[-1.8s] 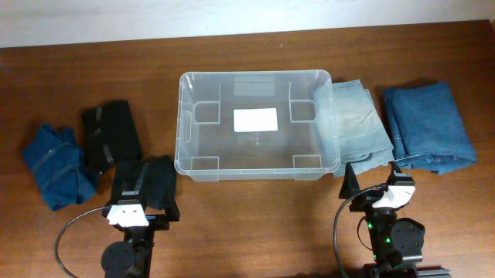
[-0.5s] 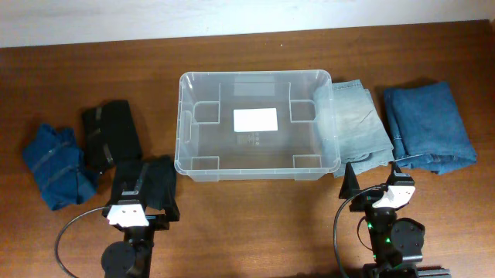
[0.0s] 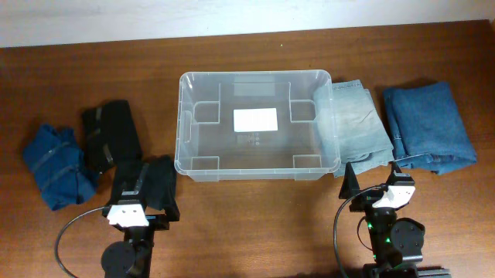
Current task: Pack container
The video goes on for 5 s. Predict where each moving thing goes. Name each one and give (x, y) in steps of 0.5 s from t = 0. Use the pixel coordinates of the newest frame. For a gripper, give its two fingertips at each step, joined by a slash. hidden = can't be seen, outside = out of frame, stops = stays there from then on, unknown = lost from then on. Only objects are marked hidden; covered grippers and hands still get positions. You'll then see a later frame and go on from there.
robot's left gripper: (125, 183)/(166, 180) (119, 179)/(161, 175) (80, 178)/(134, 171) (44, 144)/(112, 140) (45, 133)/(112, 129) (26, 141)/(77, 111) (34, 147)/(69, 117) (5, 186)/(39, 153) (1, 185)/(40, 158) (19, 182)/(55, 161) (39, 187)/(66, 165)

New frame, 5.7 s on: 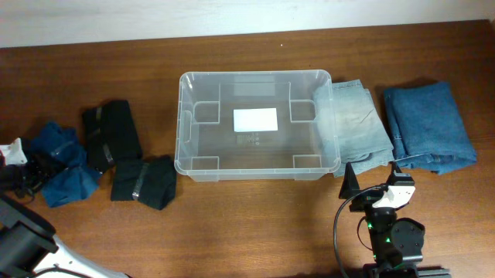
blue taped cloth bundle: (64, 164) (59, 144) (54, 123) (121, 67) (223, 53) (289, 71) (301, 94) (302, 117) (299, 120) (297, 123) (295, 126)
robot's left gripper: (54, 178)/(67, 167) (55, 173)/(59, 169) (45, 132)/(51, 127) (120, 72)/(126, 69) (222, 55)/(230, 53) (285, 77)/(296, 75) (287, 99)/(296, 96) (290, 118)/(300, 116) (287, 122)/(297, 120) (286, 124)/(295, 123) (280, 128)/(303, 126)

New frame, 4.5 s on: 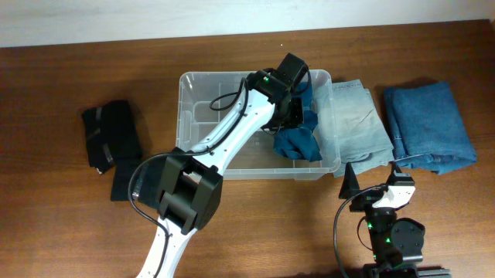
robot's left gripper: (286, 124)/(295, 123) (280, 128)/(303, 126) (271, 127)/(306, 129) (258, 112)/(293, 117) (219, 84)/(258, 83) (123, 91)/(162, 76) (99, 109)/(137, 93) (106, 118)/(141, 105) (95, 127)/(129, 111) (71, 149)/(102, 128) (88, 153)/(116, 133)

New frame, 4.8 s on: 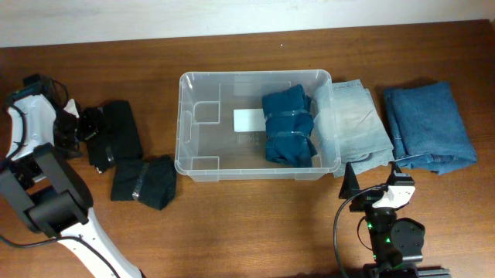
long black taped cloth bundle: (111, 135) (113, 134) (114, 134) (114, 134) (110, 105) (145, 68) (221, 84) (229, 102) (236, 112) (240, 117) (245, 121)
robot's left gripper: (86, 153)/(114, 133) (91, 153)/(118, 133) (104, 146)/(117, 136) (105, 144)/(113, 137) (96, 115)/(102, 109) (140, 79)/(148, 75) (209, 92)/(219, 90) (223, 107)/(232, 104) (223, 114)/(232, 111) (230, 115)/(239, 112) (242, 120)/(252, 116)

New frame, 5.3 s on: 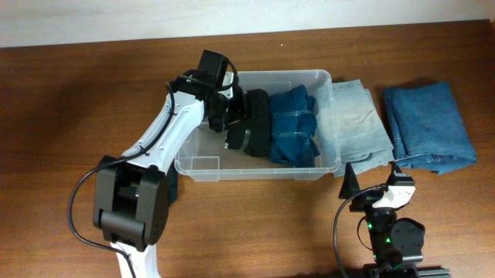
robot's left gripper: (237, 123)/(260, 114) (229, 123)/(259, 115) (220, 123)/(253, 118) (207, 105)/(244, 103) (154, 106)/(193, 94) (120, 127)/(157, 105) (94, 140)/(132, 107) (124, 178)/(150, 145) (135, 201)/(153, 167) (139, 212)/(157, 178) (142, 210)/(150, 190)

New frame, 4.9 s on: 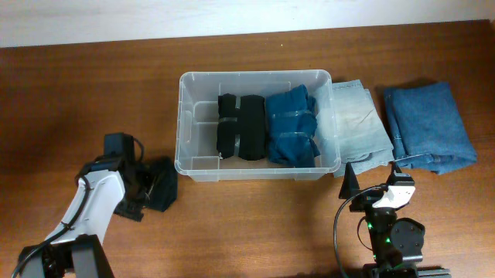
small black taped cloth bundle: (146, 184) (143, 185) (135, 159) (155, 109) (210, 111) (209, 121) (207, 127) (207, 127) (208, 128) (212, 132) (212, 132)
robot's left gripper: (140, 213)/(152, 185) (144, 203)/(146, 197) (122, 165)/(124, 164) (156, 118)/(158, 117) (205, 121)/(207, 121) (197, 128)/(199, 128) (179, 129)/(212, 132) (196, 108)/(197, 108) (203, 120)/(203, 120) (206, 138)/(206, 138) (206, 138)/(206, 138)

